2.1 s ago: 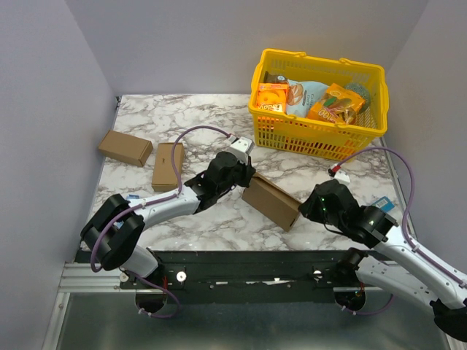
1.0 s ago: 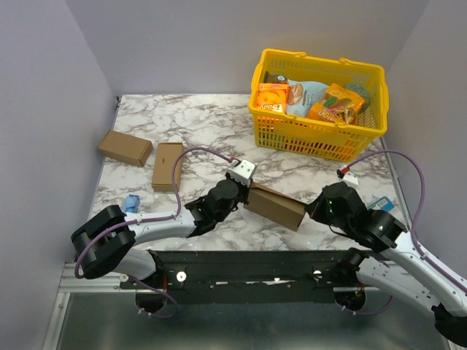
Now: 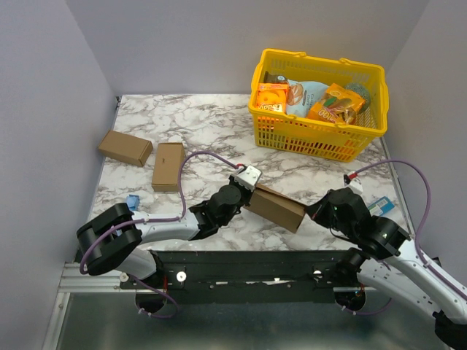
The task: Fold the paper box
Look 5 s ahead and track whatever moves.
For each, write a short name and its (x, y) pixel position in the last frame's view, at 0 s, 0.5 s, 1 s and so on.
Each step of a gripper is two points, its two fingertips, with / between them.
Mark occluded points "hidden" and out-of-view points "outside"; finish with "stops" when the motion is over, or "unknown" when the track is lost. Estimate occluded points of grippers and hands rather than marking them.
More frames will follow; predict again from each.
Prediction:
robot's left gripper: (253, 181)/(253, 181) (254, 181)/(254, 181) (255, 182)/(255, 182) (257, 182)/(257, 182) (257, 182)/(257, 182) (258, 182)/(258, 182) (259, 183)/(259, 183) (258, 184)/(258, 184) (258, 185)/(258, 185) (244, 181)/(257, 188) (243, 184)/(260, 191)
robot's right gripper: (306, 208)/(306, 208) (307, 209)/(307, 209) (308, 210)/(308, 210) (309, 211)/(309, 211) (309, 210)/(309, 210) (310, 212)/(310, 212) (296, 203)/(314, 203) (274, 217)/(296, 204) (278, 213)/(296, 209) (285, 212)/(294, 211) (286, 211)/(295, 210)

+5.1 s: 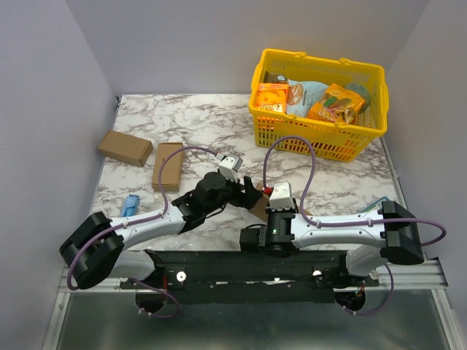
brown cardboard box: (279, 211) (279, 211) (277, 212) (278, 212) (278, 212) (278, 212) (277, 213) (273, 212) (262, 208) (244, 203) (242, 208)
robot's left gripper: (246, 186)/(262, 193) (250, 187)/(264, 193) (254, 180)/(267, 184) (258, 185)/(264, 188) (255, 189)/(260, 194) (254, 190)/(259, 194) (253, 191)/(258, 195) (238, 191)/(254, 202) (184, 161)/(206, 160) (146, 150)/(172, 148) (138, 146)/(165, 143)
robot's right gripper: (286, 211)/(295, 210) (287, 211)/(295, 210) (287, 211)/(296, 210) (288, 211)/(296, 210) (281, 217)/(300, 212) (269, 213)/(294, 203) (271, 212)/(283, 204) (272, 205)/(280, 200) (259, 197)/(264, 194) (230, 194)/(234, 190) (196, 202)/(209, 190)

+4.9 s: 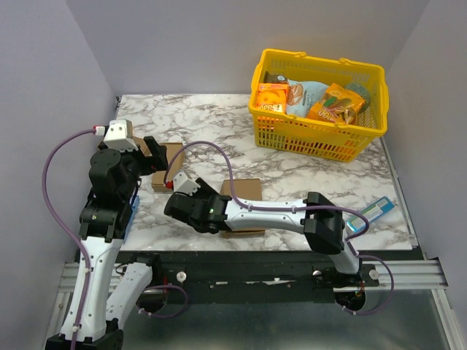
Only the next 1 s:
robot's left gripper: (138, 148)/(165, 146) (149, 151)/(174, 150) (152, 152)/(177, 151)
robot's right gripper: (203, 200)/(212, 191) (233, 187)/(254, 178) (291, 157)/(313, 155)

